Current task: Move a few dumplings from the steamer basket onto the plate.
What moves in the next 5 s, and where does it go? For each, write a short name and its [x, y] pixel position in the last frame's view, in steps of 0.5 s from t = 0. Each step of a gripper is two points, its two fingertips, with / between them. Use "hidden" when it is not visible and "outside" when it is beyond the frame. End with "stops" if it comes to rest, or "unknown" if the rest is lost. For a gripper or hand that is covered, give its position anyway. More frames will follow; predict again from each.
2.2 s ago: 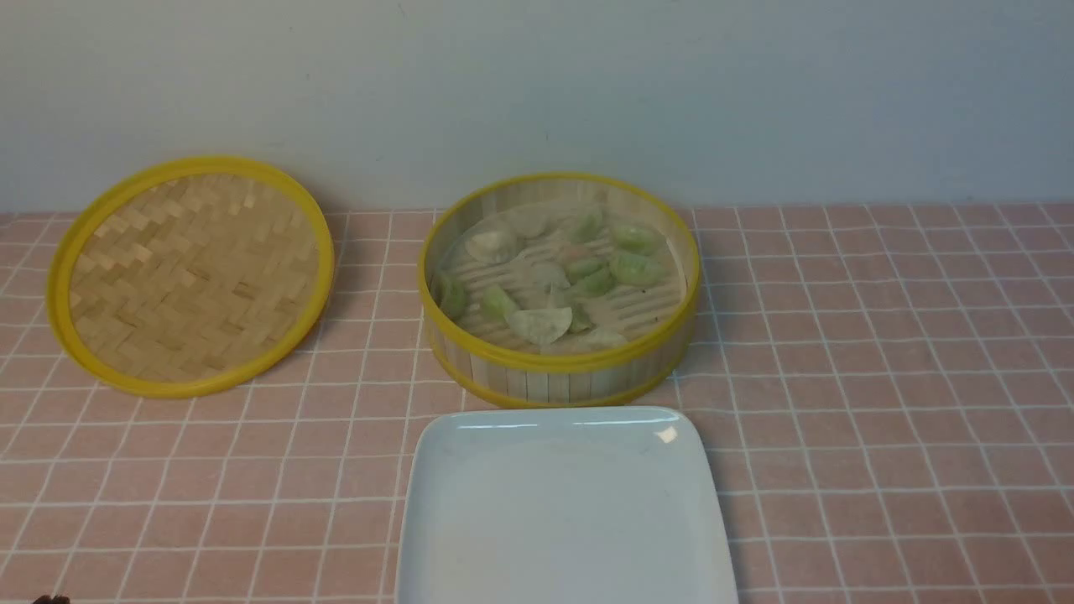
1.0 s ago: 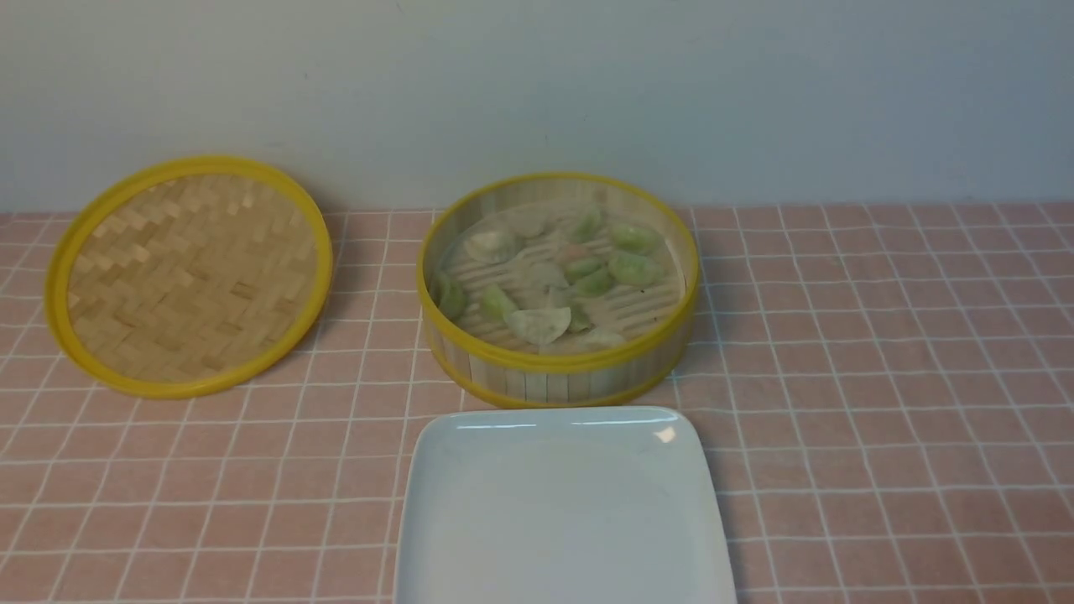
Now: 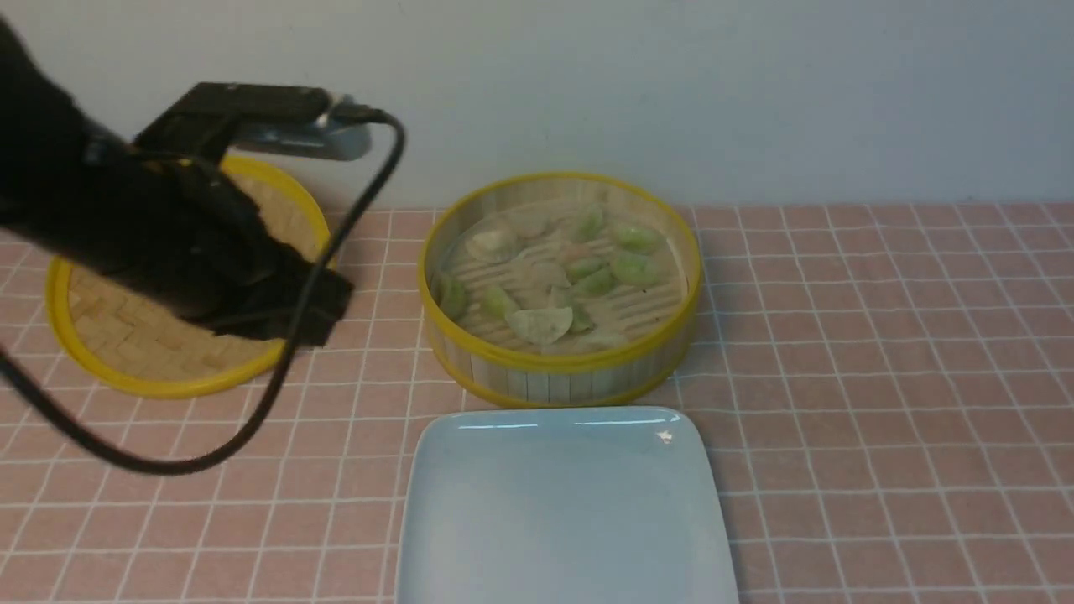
pale green dumpling: [498, 304] [498, 304] [496, 305] [488, 294] [492, 211] [490, 369] [484, 516] [482, 540] stops
robot's left gripper: [319, 333]/[319, 333] [463, 246]/[478, 253] [469, 272]/[518, 294] [481, 296]/[516, 310] [489, 162]/[513, 170] [471, 411]/[499, 422] [478, 465]/[531, 491] [389, 304]/[389, 304] [134, 301]/[134, 301] [10, 270]/[10, 270] [8, 270]/[8, 270]
robot's right gripper: outside outside outside outside outside outside [1003, 320]/[1003, 320] [708, 211]/[718, 208] [552, 313]/[593, 291] [569, 316]/[586, 305] [573, 232]/[596, 223]

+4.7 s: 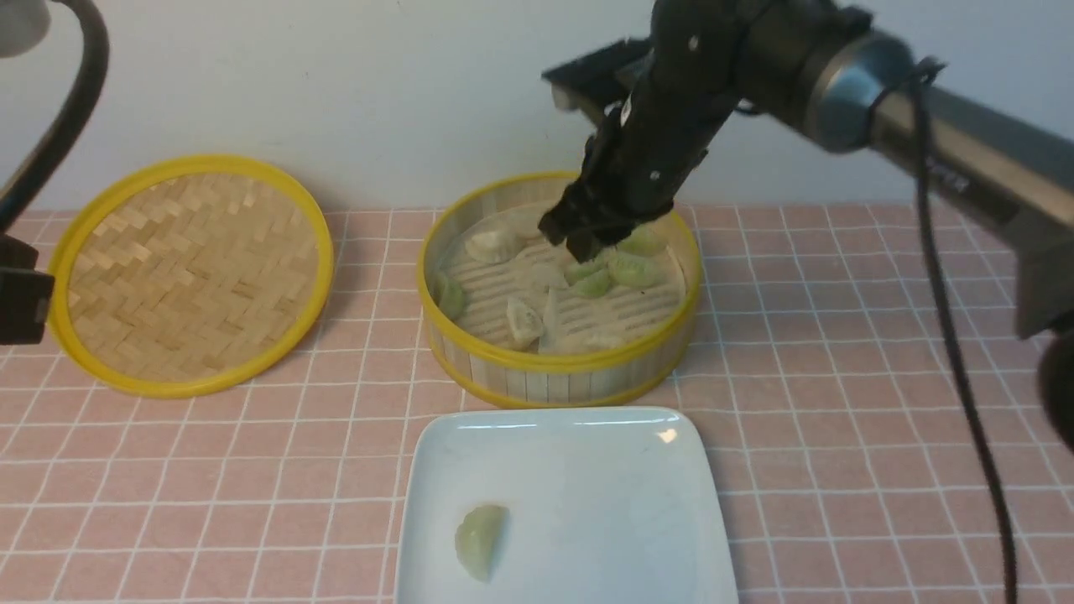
robot's left gripper: [9, 269]/[9, 269] [9, 271]/[9, 271] [7, 276]/[7, 276] [10, 278]/[10, 278] [81, 213]/[81, 213] [38, 252]/[38, 252] [5, 376]/[5, 376] [47, 478]/[47, 478] outside outside outside
robot's right gripper: [579, 249]/[598, 238] [575, 420]/[597, 407] [537, 503]/[592, 470] [793, 172]/[795, 171] outside outside outside outside outside outside outside

